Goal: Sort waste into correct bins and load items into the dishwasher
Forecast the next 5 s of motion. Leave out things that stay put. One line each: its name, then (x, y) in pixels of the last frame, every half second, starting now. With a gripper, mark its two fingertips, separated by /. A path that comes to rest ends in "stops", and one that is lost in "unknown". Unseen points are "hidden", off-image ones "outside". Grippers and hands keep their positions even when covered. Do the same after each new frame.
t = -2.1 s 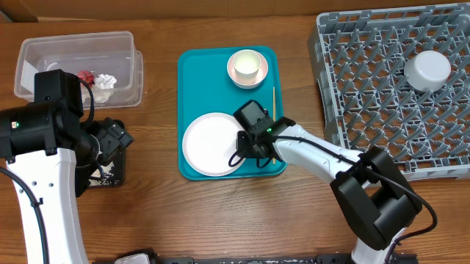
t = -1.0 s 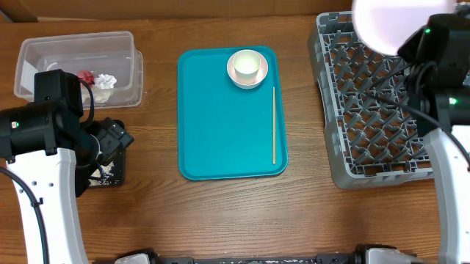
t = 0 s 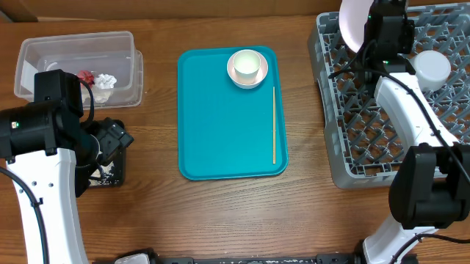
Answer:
pink plate: (361, 19) (363, 26) (363, 36) stops
robot's right gripper: (401, 24)/(401, 24) (389, 32)/(392, 32) (367, 25)/(405, 32) (252, 51)/(289, 35) (220, 74)/(249, 56) (222, 81)/(248, 64) (226, 73)/(253, 54) (222, 70)/(248, 49) (214, 71)/(242, 52) (217, 77)/(241, 60) (224, 75)/(238, 65)

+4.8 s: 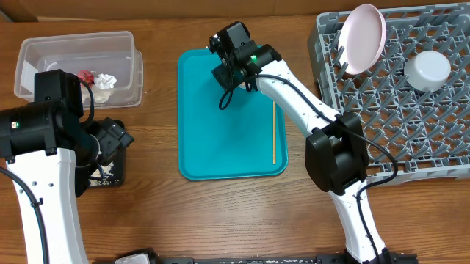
white cup: hidden hidden hidden hidden hidden hidden (383, 8) (390, 31) (397, 54) (401, 72) (399, 81)
robot's right gripper: (221, 77)/(238, 65) (231, 71)/(242, 64) (234, 74)/(242, 68) (235, 72)/(238, 70) (237, 65)/(237, 65) (254, 32)/(254, 32) (422, 0)/(422, 0) (430, 30)/(431, 30) (417, 59)/(417, 59) (410, 70)/(410, 70) (414, 78)/(414, 78)

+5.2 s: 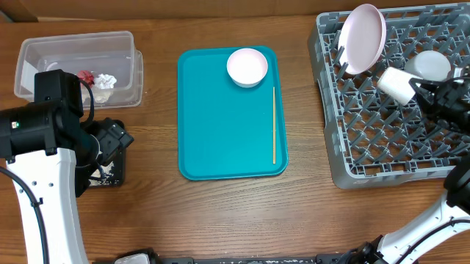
pink plate: (362, 39) (362, 39) (362, 40) (359, 43) (358, 46) (358, 46) (358, 46) (358, 46) (358, 46) (357, 49) (355, 53)
white cup: (398, 85) (389, 93) (386, 94) (391, 99) (396, 102) (397, 111) (398, 115) (398, 115) (398, 115) (401, 117) (404, 119)
robot's right gripper: (409, 81)/(409, 81) (400, 88)/(400, 88) (396, 91)/(396, 91) (407, 93)/(404, 97) (420, 86)/(412, 95) (439, 87)/(429, 101) (418, 69)/(432, 89) (387, 90)/(387, 90) (400, 103)/(400, 103) (394, 102)/(394, 102) (400, 107)/(400, 107)

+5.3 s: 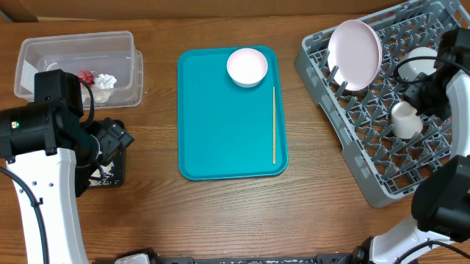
robot's right gripper: (420, 108)/(420, 108) (407, 104)/(407, 104) (402, 102)/(402, 102) (398, 107)/(398, 107) (404, 109)/(404, 109) (418, 119)/(418, 119) (371, 92)/(399, 103) (346, 120)/(365, 126) (339, 125)/(356, 129) (340, 127)/(355, 131) (343, 131)/(351, 134)

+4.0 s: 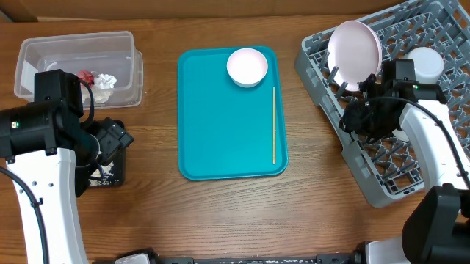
pink plate: (355, 56) (355, 53) (356, 50) (355, 46) (347, 42) (344, 44) stops
white cup: (410, 125) (407, 125) (404, 125) (397, 125) (380, 125) stops
small pink bowl: (247, 68) (247, 68) (247, 68) (247, 68) (247, 68) (247, 68) (247, 68) (247, 68) (247, 68) (247, 70) (247, 78)
grey dishwasher rack: (412, 95) (411, 96) (410, 96) (407, 97) (395, 99) stops
pale grey bowl: (421, 67) (422, 68) (423, 69) (422, 71) (413, 75) stops
robot's right gripper: (339, 125)/(356, 129) (340, 127)/(355, 131) (343, 131)/(351, 134) (335, 120)/(340, 123) (312, 112)/(316, 115) (306, 112)/(321, 122) (310, 103)/(331, 117) (275, 51)/(300, 52) (228, 71)/(258, 66) (225, 67)/(254, 58) (212, 98)/(236, 86)

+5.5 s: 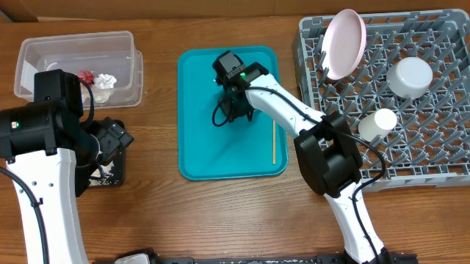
small pink bowl: hidden (245, 114) (246, 115) (246, 116) (250, 114) (323, 100) (408, 98) (443, 100) (444, 98) (436, 104) (437, 106)
robot's right gripper: (230, 115)/(246, 107) (224, 129)/(233, 124) (225, 130)/(231, 127) (227, 129)/(230, 128) (230, 122)/(230, 122) (291, 97)/(291, 97) (404, 80)/(404, 80) (427, 84)/(427, 84) (446, 90)/(447, 90) (437, 98)/(437, 98) (438, 98)/(438, 98)

